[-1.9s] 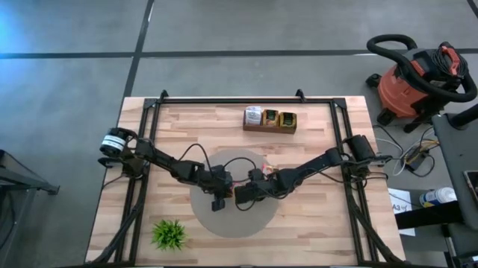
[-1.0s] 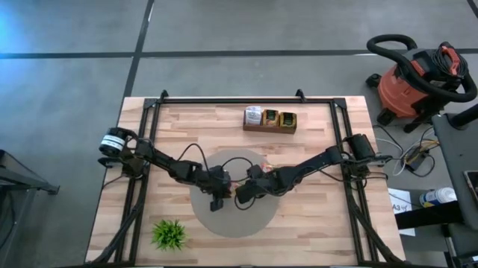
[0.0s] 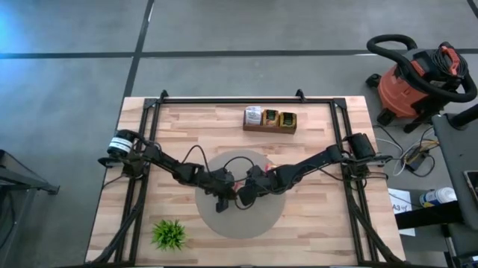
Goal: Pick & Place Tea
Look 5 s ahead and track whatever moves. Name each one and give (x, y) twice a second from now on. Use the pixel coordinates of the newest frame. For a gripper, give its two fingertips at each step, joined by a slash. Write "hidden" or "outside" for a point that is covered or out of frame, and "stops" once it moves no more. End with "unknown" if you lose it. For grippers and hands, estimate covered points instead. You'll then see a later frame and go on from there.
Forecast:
orange tea packet: (238, 189) hidden hidden hidden hidden hidden hidden hidden hidden hidden (260, 147)
robot's left gripper: (236, 196)/(236, 200) (238, 195)/(238, 199) (242, 192)/(242, 196) (242, 185)/(243, 189) (242, 184)/(243, 187) (239, 171)/(240, 174) (245, 156)/(246, 160) (254, 155)/(255, 160) (255, 159)/(256, 163) (257, 156)/(257, 156) (257, 148)/(257, 149)
robot's right gripper: (246, 192)/(251, 188) (247, 192)/(248, 191) (253, 182)/(253, 182) (256, 179)/(256, 179) (265, 167)/(265, 167) (268, 142)/(268, 142) (266, 157)/(266, 157) (265, 157)/(265, 157) (263, 157)/(263, 156) (259, 150)/(259, 149) (268, 144)/(268, 133)

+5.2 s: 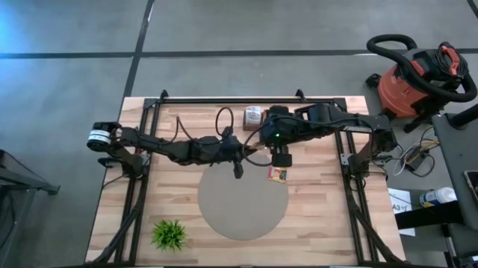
orange tea packet: (260, 147) (260, 147) (263, 136) (265, 126) (267, 118) stops
robot's left gripper: (256, 148)/(256, 149) (256, 148)/(256, 148) (256, 147)/(256, 149) (244, 151)/(244, 152) (238, 152)/(239, 153) (237, 151)/(238, 152) (237, 151)/(238, 152) (237, 152)/(238, 152) (237, 152)/(238, 152) (237, 152)/(238, 153) (240, 166)/(240, 167)
robot's right gripper: (267, 146)/(267, 134) (265, 146)/(264, 139) (265, 139)/(265, 139) (277, 121)/(277, 121) (277, 113)/(277, 113) (273, 118)/(273, 118) (275, 121)/(275, 121) (272, 120)/(272, 119) (271, 114)/(271, 111) (279, 106)/(280, 102) (297, 146)/(300, 144)

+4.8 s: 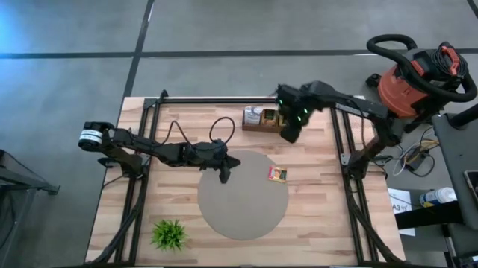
robot's left gripper: (240, 161)/(240, 162) (242, 166)/(242, 167) (242, 166)/(243, 167) (242, 166)/(243, 167) (242, 165)/(243, 166) (244, 162)/(245, 163) (244, 162)/(245, 163) (244, 162)/(245, 163) (244, 162)/(245, 163) (244, 162)/(244, 163) (250, 159)/(251, 161)
robot's right gripper: (292, 130)/(294, 127) (293, 164)/(296, 162) (294, 167)/(298, 165) (297, 168)/(301, 166) (303, 174)/(306, 171) (304, 175)/(307, 173) (304, 176)/(307, 174) (304, 176)/(307, 175) (304, 177)/(307, 175) (305, 179)/(307, 177) (302, 189)/(308, 186)

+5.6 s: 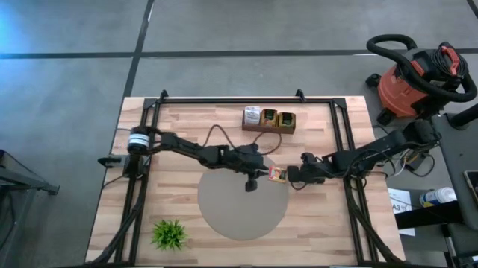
robot's left gripper: (268, 170)/(268, 174) (272, 178)/(272, 182) (273, 179)/(273, 182) (276, 177)/(275, 180) (278, 170)/(278, 173) (273, 173)/(273, 176) (275, 174)/(275, 177) (275, 173)/(275, 176) (269, 172)/(270, 175) (249, 155)/(251, 158) (234, 151)/(235, 153)
robot's right gripper: (288, 178)/(295, 179) (286, 177)/(292, 178) (285, 175)/(291, 176) (284, 168)/(290, 168) (284, 171)/(289, 171) (282, 174)/(288, 173) (280, 174)/(285, 173) (284, 174)/(285, 174) (282, 160)/(282, 160) (286, 126)/(286, 126) (275, 119)/(275, 119)

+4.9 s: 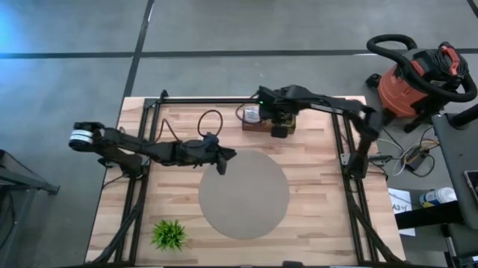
robot's left gripper: (235, 151)/(236, 153) (234, 155)/(235, 157) (234, 156)/(235, 158) (234, 155)/(235, 158) (234, 155)/(235, 157) (234, 155)/(235, 157) (234, 155)/(235, 157) (234, 155)/(235, 157) (232, 149)/(234, 151) (231, 131)/(233, 133) (212, 111)/(213, 112)
robot's right gripper: (276, 119)/(276, 119) (270, 118)/(270, 118) (273, 120)/(273, 120) (274, 119)/(274, 119) (272, 120)/(272, 120) (270, 121)/(270, 121) (269, 120)/(269, 120) (267, 122)/(267, 118) (268, 115)/(268, 108) (260, 94)/(261, 86) (268, 78)/(272, 70)

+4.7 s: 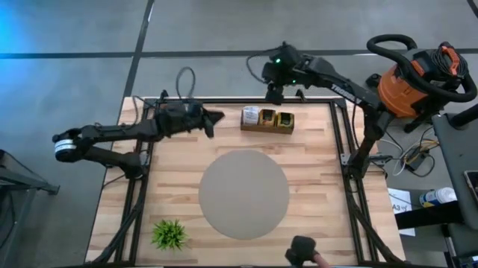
robot's left gripper: (223, 114)/(225, 116) (204, 117)/(206, 118) (189, 128)/(189, 130) (185, 142)/(185, 144) stops
robot's right gripper: (267, 85)/(269, 77) (267, 75)/(271, 68) (266, 89)/(270, 83) (273, 104)/(276, 101) (285, 116)/(287, 113) (283, 120)/(285, 117) (284, 128)/(285, 125) (285, 128)/(285, 125) (297, 138)/(297, 134) (304, 145)/(304, 141) (305, 148)/(305, 144)

